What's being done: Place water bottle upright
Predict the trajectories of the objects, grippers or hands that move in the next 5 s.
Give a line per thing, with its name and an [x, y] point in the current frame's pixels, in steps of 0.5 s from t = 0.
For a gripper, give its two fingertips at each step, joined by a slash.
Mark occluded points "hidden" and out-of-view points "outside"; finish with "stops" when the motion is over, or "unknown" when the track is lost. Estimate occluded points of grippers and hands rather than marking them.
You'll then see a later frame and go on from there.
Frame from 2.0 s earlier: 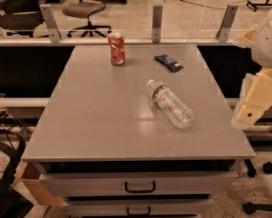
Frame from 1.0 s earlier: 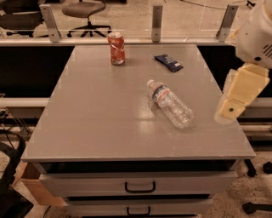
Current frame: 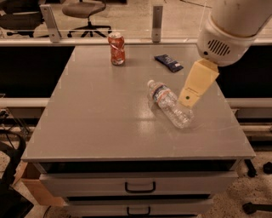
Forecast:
robot gripper with yellow fingers: [182, 108]/[208, 43] [171, 101]/[203, 40] [165, 98]/[201, 40] [160, 96]/[201, 42] [154, 93]/[202, 49] [149, 90]/[203, 56] [149, 92]/[207, 63] [152, 99]/[212, 71] [152, 103]/[212, 76] [150, 106]/[210, 80] [148, 108]/[205, 82]

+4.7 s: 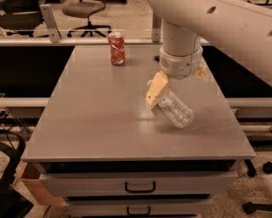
clear plastic water bottle: [171, 104] [171, 104] [171, 104] [171, 104] [171, 104] [169, 104] [168, 104] [168, 102] [172, 92] [180, 82] [192, 76]
robot gripper with yellow fingers: [149, 107]/[208, 80] [148, 108]/[204, 83] [148, 109]/[197, 87] [150, 111]/[189, 91] [153, 112]/[181, 95] [156, 110]/[176, 97] [158, 109]/[175, 97] [158, 108]/[175, 95] [162, 98]/[179, 86] [169, 87]/[185, 77] [179, 80]/[191, 70]

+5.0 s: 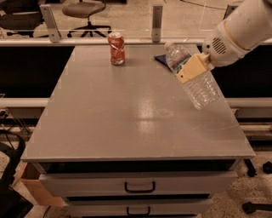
clear plastic water bottle: [192, 76] [196, 71] [198, 68] [197, 66] [197, 65] [195, 66] [189, 67] [182, 72] [179, 77] [177, 81] [179, 85]
robot gripper with yellow fingers: [179, 80]/[191, 70] [184, 75]/[195, 65] [186, 73]/[196, 63] [186, 71]/[195, 61] [186, 72]/[195, 61] [185, 74]/[193, 63] [180, 76]/[187, 65] [173, 81]/[181, 71] [171, 86]/[179, 76] [170, 91]/[178, 80] [171, 95]/[180, 85]

